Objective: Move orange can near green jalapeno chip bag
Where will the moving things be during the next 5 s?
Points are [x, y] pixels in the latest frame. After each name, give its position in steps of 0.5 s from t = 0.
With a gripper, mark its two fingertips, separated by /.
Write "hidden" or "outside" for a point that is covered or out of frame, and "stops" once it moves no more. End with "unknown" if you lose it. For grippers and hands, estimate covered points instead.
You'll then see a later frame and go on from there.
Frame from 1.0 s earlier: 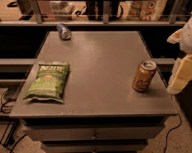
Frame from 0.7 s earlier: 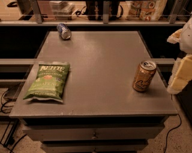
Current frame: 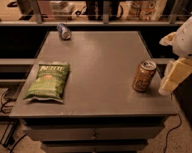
orange soda can: [144, 76] [144, 76] [144, 76] [141, 75] [132, 72] [112, 69] [99, 68] [92, 67] [80, 67] [76, 69] [72, 69]
robot gripper: [163, 92]/[161, 43] [153, 92]/[153, 48] [146, 88]/[148, 53] [141, 80]/[141, 61] [132, 76]/[132, 59] [112, 73]/[112, 55] [99, 73]/[97, 54] [92, 72]/[90, 53] [81, 71]/[78, 53] [76, 73]/[74, 55] [72, 73]/[70, 56]

